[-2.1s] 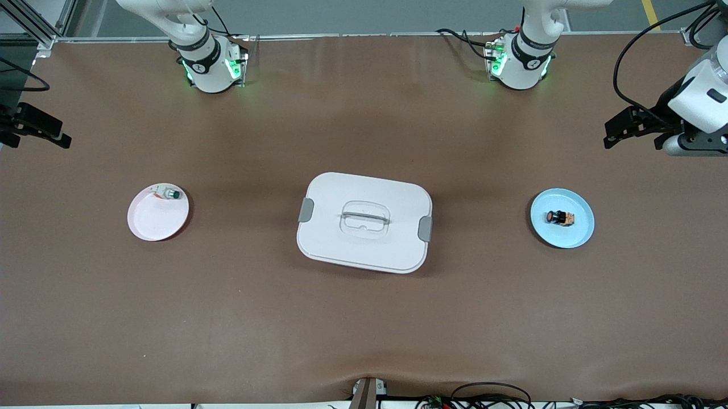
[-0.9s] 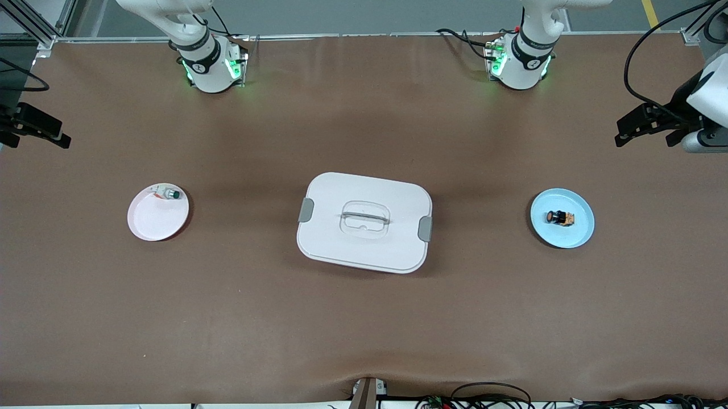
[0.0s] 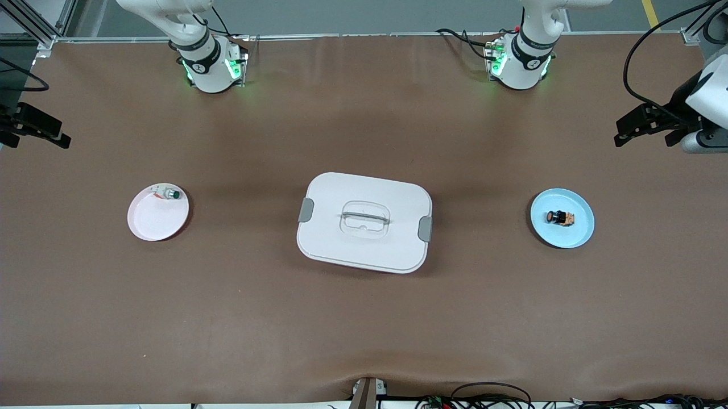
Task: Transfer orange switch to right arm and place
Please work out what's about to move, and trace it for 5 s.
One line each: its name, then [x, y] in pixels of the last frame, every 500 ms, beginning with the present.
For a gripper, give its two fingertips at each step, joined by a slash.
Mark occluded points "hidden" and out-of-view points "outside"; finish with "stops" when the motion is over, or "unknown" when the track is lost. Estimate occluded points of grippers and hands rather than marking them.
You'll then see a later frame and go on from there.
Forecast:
robot's left gripper: [618, 143]/[664, 143] [609, 146]/[653, 145] [599, 156]/[641, 156] [593, 171]/[632, 171] [581, 182]/[619, 184] [582, 196]/[618, 199] [577, 203]/[613, 208] [566, 212]/[600, 217] [556, 213]/[587, 218] [552, 213]/[583, 219] [550, 213]/[580, 219]

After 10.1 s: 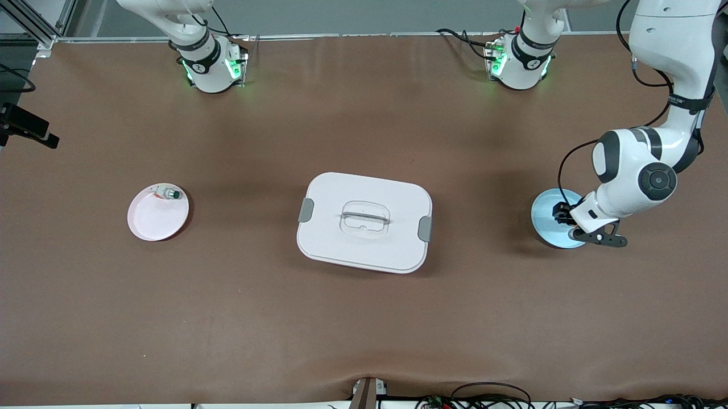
orange and black switch: [566, 216] [571, 212] [575, 205] [575, 193] [571, 184] [568, 179] [565, 173] [564, 164] [556, 149] [535, 136] [514, 126]
robot's left gripper: [558, 218]/[581, 222] [561, 216]/[585, 219] [566, 206]/[591, 208] [563, 195]/[588, 196] [563, 187]/[587, 187] [555, 185]/[579, 183] [555, 175]/[579, 171] [553, 169]/[576, 162] [544, 155]/[566, 145] [518, 145]/[539, 132] [498, 136]/[518, 121]
robot's right gripper: [8, 141]/[55, 143] [8, 141]/[55, 143] [9, 142]/[57, 143] [19, 143]/[67, 143] [19, 143]/[66, 143] [17, 143]/[65, 143] [14, 143]/[62, 143] [10, 142]/[58, 143] [7, 141]/[55, 143] [47, 146]/[87, 145] [88, 150]/[119, 152]

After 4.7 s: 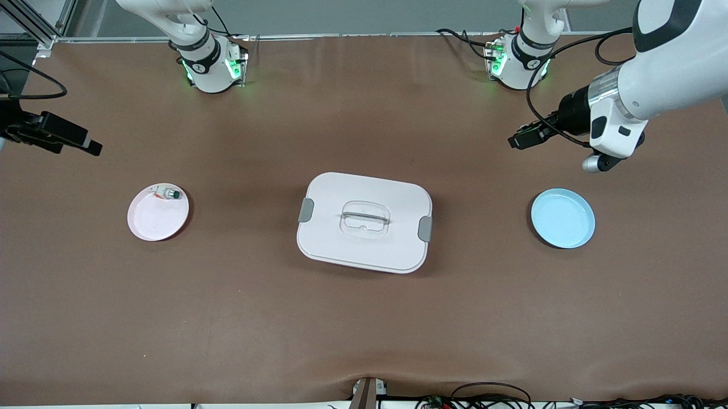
orange and black switch: [526, 133] [506, 121] [487, 110] [469, 103] [450, 103] [432, 102] [411, 102] [391, 101] [381, 98] stops
robot's left gripper: [512, 143]/[532, 129] [486, 131]/[506, 115] [472, 125]/[490, 106] [451, 121]/[466, 99] [438, 122]/[451, 97] [420, 126]/[428, 98] [400, 125]/[407, 97] [382, 124]/[390, 96] [372, 122]/[380, 94] stops
robot's right gripper: [63, 149]/[99, 150] [119, 146]/[148, 147] [175, 128]/[197, 127] [249, 113]/[271, 109] [305, 105]/[328, 96] [327, 90]/[354, 75] [361, 107]/[393, 94] [366, 107]/[398, 94] [370, 108]/[401, 96] [382, 108]/[395, 103] [382, 108]/[395, 104]

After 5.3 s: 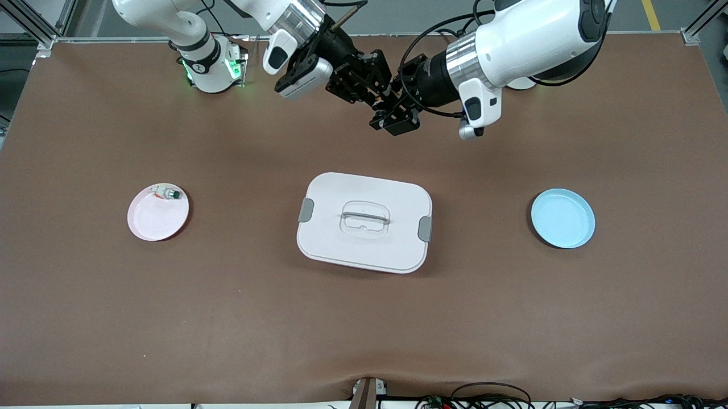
orange and black switch: [381, 97] [374, 110] [367, 124] [353, 137] [304, 145] [249, 149] [198, 158] [151, 169] [130, 183] [132, 202] [134, 209]
robot's left gripper: [373, 125]/[381, 95] [374, 132]/[384, 95] [375, 135]/[384, 97] [379, 138]/[388, 101] [395, 140]/[407, 103] [403, 140]/[417, 107] [414, 141]/[431, 111] [444, 137]/[465, 110] [475, 138]/[498, 113] [491, 143]/[515, 118] [499, 150]/[523, 124]
robot's right gripper: [383, 109]/[395, 104] [384, 112]/[397, 107] [380, 121]/[393, 116] [351, 136]/[364, 128] [303, 147]/[315, 137] [242, 150]/[253, 138] [185, 156]/[193, 144] [141, 176]/[148, 163] [119, 192]/[125, 180] [124, 208]/[129, 197] [127, 215]/[132, 204]

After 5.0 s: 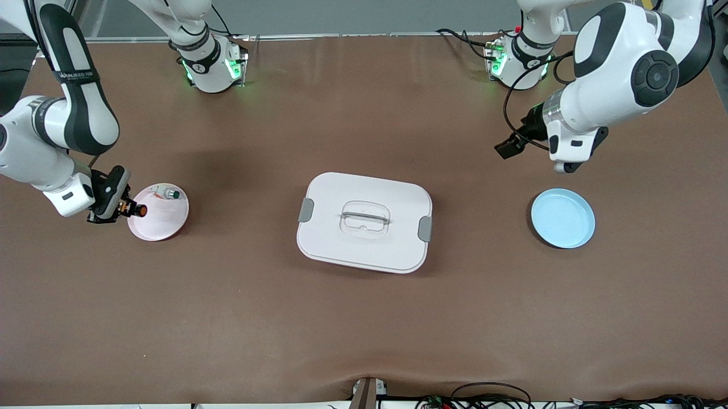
orange and black switch: [134, 209] [141, 215] [147, 215] [152, 216] stops
robot's left gripper: [498, 149]/[522, 124] [511, 155]/[537, 134] [525, 155]/[556, 142] [530, 156]/[564, 151] [536, 162]/[572, 162] [543, 167]/[579, 171] [552, 171]/[589, 174] [558, 173]/[596, 176] [578, 166]/[619, 168] [588, 159]/[631, 160] [596, 150]/[641, 151]
robot's right gripper: [127, 215]/[132, 204] [134, 220]/[139, 209] [144, 221]/[149, 210] [150, 221]/[154, 211] [148, 221]/[153, 210] [142, 227]/[154, 201] [140, 227]/[153, 200] [132, 222]/[148, 195] [105, 213]/[127, 188] [88, 203]/[118, 183] [61, 188]/[99, 176]

